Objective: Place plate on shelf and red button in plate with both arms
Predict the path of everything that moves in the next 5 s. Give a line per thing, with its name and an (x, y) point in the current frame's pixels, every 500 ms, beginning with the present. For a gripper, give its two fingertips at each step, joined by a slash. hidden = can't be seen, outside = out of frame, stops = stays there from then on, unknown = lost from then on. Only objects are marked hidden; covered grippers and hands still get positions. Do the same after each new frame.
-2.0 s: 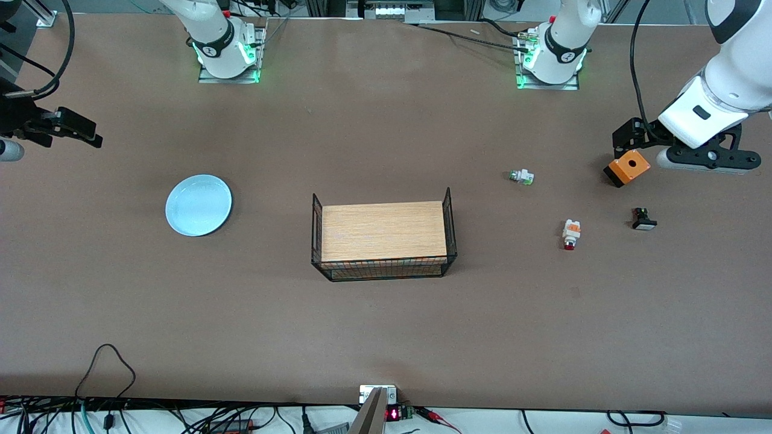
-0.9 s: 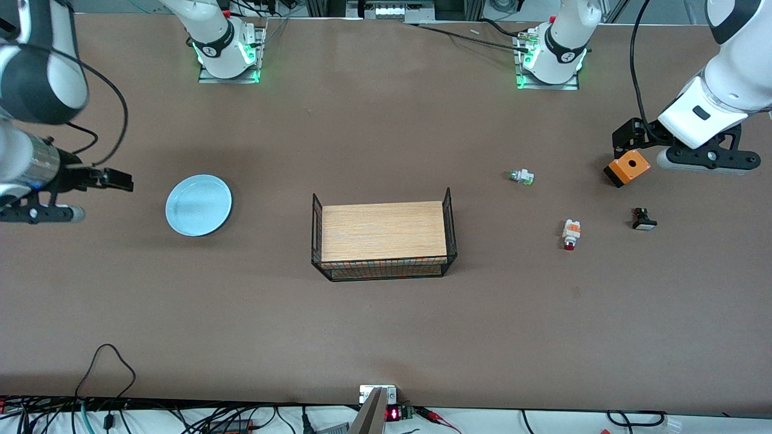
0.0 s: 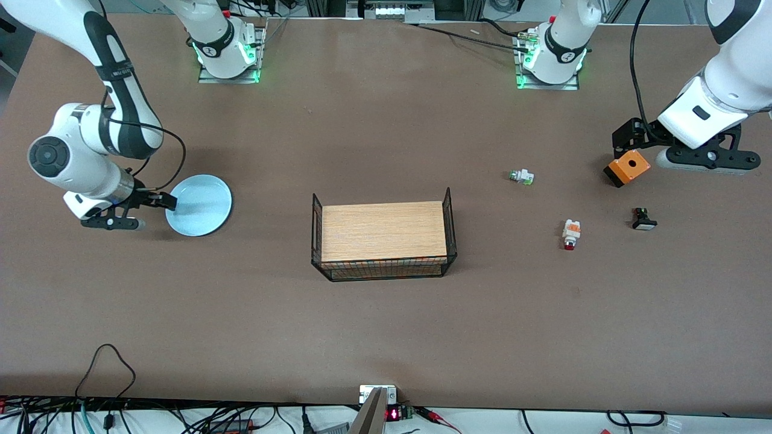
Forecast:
light blue plate: (199, 205) (199, 205) (203, 205) (209, 198) (198, 187) (250, 181) (311, 178) (363, 203) (366, 212) (369, 221) (372, 224)
robot's right gripper: (139, 205)/(171, 207) (157, 204)/(184, 206) (172, 202)/(176, 202) (179, 192)/(180, 192) (162, 174)/(163, 174) (220, 153)/(221, 154) (277, 152)/(278, 153) (338, 174)/(338, 175) (338, 184)/(339, 185) (342, 193)/(343, 194) (346, 198)/(348, 199)

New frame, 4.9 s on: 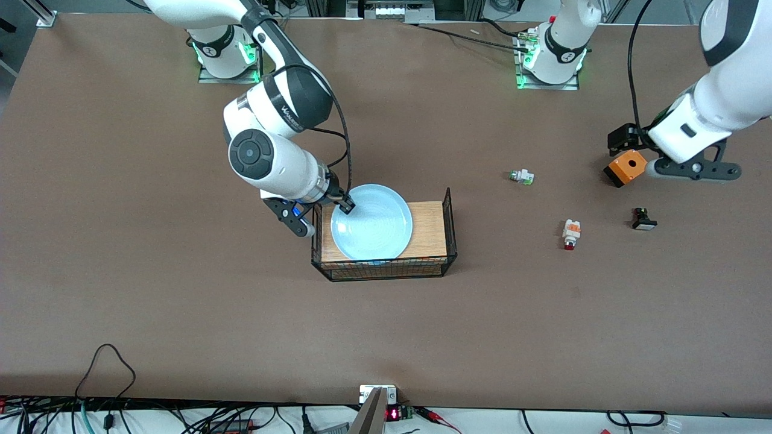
red button with white and orange body: (571, 234) (571, 234) (571, 234) (571, 234) (568, 234) (546, 213) (533, 201) hidden hidden hidden (388, 212)
robot's left gripper: (612, 152)/(657, 156) (599, 192)/(637, 194) (570, 221)/(604, 228) (556, 226)/(585, 235) (562, 230)/(575, 235) (557, 210)/(572, 218) (477, 173)/(493, 180) (383, 194)/(399, 198) (381, 204)/(399, 208) (386, 202)/(424, 210) (502, 185)/(547, 185)
robot's right gripper: (345, 198)/(346, 199) (339, 194)/(353, 206) (275, 173)/(308, 194) (157, 185)/(198, 196) (61, 186)/(108, 189) (49, 171)/(98, 173) (52, 149)/(100, 151) stops

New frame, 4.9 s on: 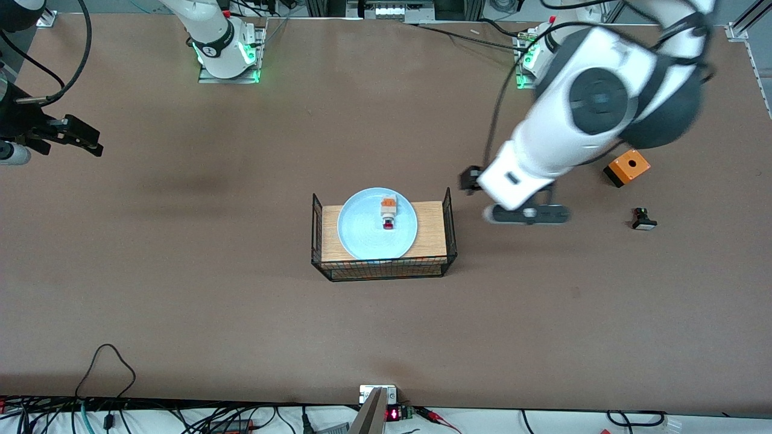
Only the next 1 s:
robot's left gripper: (470, 190)/(514, 191) (571, 180)/(618, 184) (631, 163)/(679, 164)

